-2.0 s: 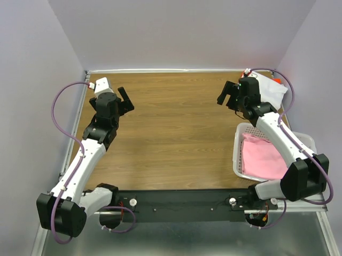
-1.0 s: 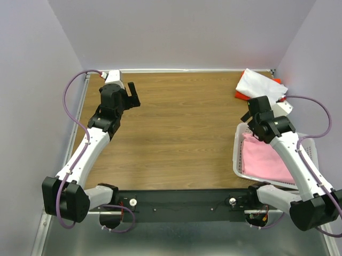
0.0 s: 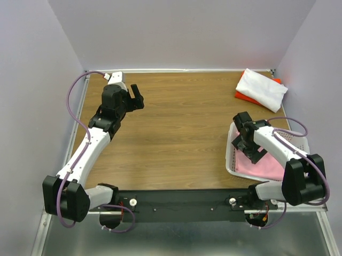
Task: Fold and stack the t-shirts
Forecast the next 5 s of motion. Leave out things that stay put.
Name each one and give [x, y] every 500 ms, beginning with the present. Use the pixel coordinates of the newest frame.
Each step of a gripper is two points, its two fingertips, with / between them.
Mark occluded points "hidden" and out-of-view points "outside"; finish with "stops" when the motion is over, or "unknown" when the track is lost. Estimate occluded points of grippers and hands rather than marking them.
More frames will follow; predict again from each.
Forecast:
pink t-shirt: [263, 157] [263, 157] [263, 157] [263, 157] [262, 157] [252, 129] [223, 66] [182, 97] [180, 115] stops
robot's left gripper: [126, 100]/[142, 98] [127, 101]/[143, 99] [129, 99]/[145, 97] [131, 99]/[147, 97] [131, 99]/[147, 98] [132, 101]/[148, 100] [133, 99]/[148, 98] [124, 97]/[139, 94] [155, 102]/[166, 101] [169, 112]/[178, 112] [175, 116]/[178, 116]
robot's right gripper: [240, 149]/[253, 162] [243, 156]/[247, 160] [266, 123]/[266, 123] [247, 148]/[260, 160] [244, 151]/[251, 158] [260, 125]/[260, 125] [220, 56]/[220, 56] [203, 107]/[219, 110] [201, 107]/[213, 108] [202, 102]/[211, 104] [198, 111]/[202, 111]

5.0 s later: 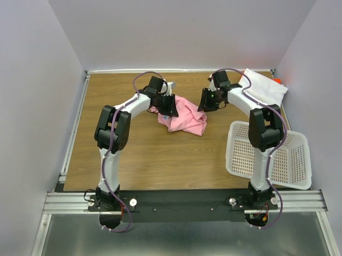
pink t-shirt: [180, 115] [175, 107] [160, 88] [163, 101] stops
robot's left gripper: [175, 116]/[178, 116] [148, 90]/[148, 90] [108, 91]/[114, 89] [114, 107]/[124, 103] [146, 106]/[155, 104] [146, 109]/[153, 108] [140, 111]/[146, 110] [121, 108]/[127, 107] [122, 110]/[127, 110] [125, 109]/[126, 108] [128, 107]/[128, 107]
robot's right gripper: [198, 111]/[202, 111] [198, 88]/[198, 88] [206, 88]/[212, 89] [200, 95]/[209, 98] [189, 106]/[198, 107] [189, 102]/[198, 103] [189, 104]/[198, 105] [190, 105]/[199, 106] stops

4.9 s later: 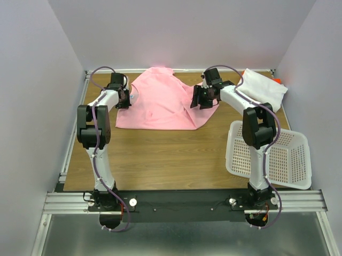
pink t-shirt: [163, 102] [163, 102] [163, 102] [163, 102] [159, 97] [158, 104] [158, 104] [158, 104] [158, 104] [158, 104] [158, 97]
robot's left gripper: [128, 108]/[128, 108] [129, 94]/[129, 94] [130, 105]/[130, 105] [122, 101]/[122, 101] [97, 97]/[97, 97] [102, 103]/[102, 103] [103, 105]/[103, 105] [103, 105]/[103, 105] [104, 105]/[104, 105] [104, 105]/[104, 105] [116, 91]/[116, 91]
robot's right gripper: [191, 107]/[199, 108] [185, 100]/[194, 101] [184, 106]/[193, 105] [191, 106]/[191, 106] [205, 106]/[209, 106] [199, 114]/[208, 115] [192, 128]/[200, 129] [191, 133]/[198, 133] [192, 135]/[196, 135] [194, 135]/[194, 135] [198, 98]/[198, 98]

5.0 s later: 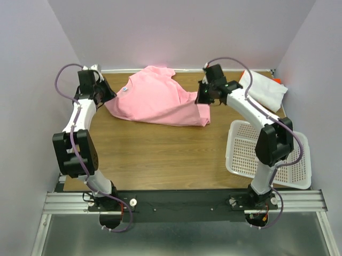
pink t-shirt: [158, 99] [169, 69] [150, 48] [156, 85] [162, 88] [140, 51] [131, 81] [155, 109] [177, 135] [177, 136] [177, 138]
robot's left gripper: [115, 94]/[115, 94] [100, 27]/[100, 27] [51, 5]/[51, 5] [67, 13]/[67, 13] [104, 30]/[104, 30] [65, 21]/[65, 21] [18, 25]/[18, 25] [87, 30]/[87, 30] [124, 74]/[131, 72] [141, 95]/[148, 93] [145, 112]/[152, 110]
robot's right gripper: [196, 101]/[196, 101] [221, 43]/[221, 43] [251, 15]/[251, 15] [243, 18]/[243, 18] [225, 40]/[225, 40] [219, 31]/[219, 31] [234, 24]/[234, 24] [226, 39]/[226, 39] [209, 77]/[223, 77] [203, 78]/[218, 78] [195, 102]/[207, 102]

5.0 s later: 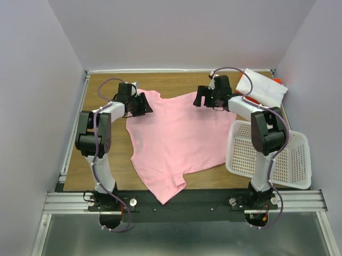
pink t-shirt: [177, 138] [176, 135] [170, 130] [165, 127] [164, 126] [164, 126] [163, 122] [160, 112] stops
robot's left gripper: [145, 113]/[152, 111] [144, 111]/[151, 109] [139, 105]/[146, 104] [134, 100]/[141, 98] [132, 100]/[139, 98] [136, 121]/[144, 119] [134, 118]/[142, 115] [130, 108]/[137, 105] [129, 101]/[136, 99] [128, 101]/[135, 99] [124, 102]/[131, 100]
robot's right gripper: [194, 103]/[207, 104] [190, 107]/[202, 108] [180, 110]/[191, 111] [176, 104]/[186, 105] [180, 105]/[192, 105] [184, 119]/[197, 118] [183, 116]/[195, 116] [179, 108]/[191, 107] [180, 103]/[192, 103] [201, 120]/[211, 121] [209, 127]/[215, 128]

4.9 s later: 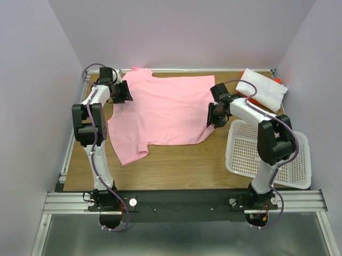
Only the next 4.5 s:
white plastic basket: [268, 155] [268, 155] [269, 155] [270, 155] [271, 156] [275, 156] stops
robot's left gripper: [125, 102]/[132, 100] [123, 103]/[130, 101] [122, 104]/[130, 102] [122, 105]/[130, 103] [122, 106]/[130, 103] [123, 103]/[130, 101] [125, 107]/[132, 105] [120, 108]/[126, 106] [118, 105]/[125, 103] [113, 105]/[121, 103]
robot's right gripper: [208, 126]/[214, 127] [211, 129]/[216, 130] [215, 131]/[215, 131] [218, 136]/[218, 136] [220, 140]/[220, 140] [212, 130]/[223, 132] [198, 115]/[209, 116] [193, 110]/[204, 111] [190, 105]/[202, 105] [188, 100]/[200, 100]

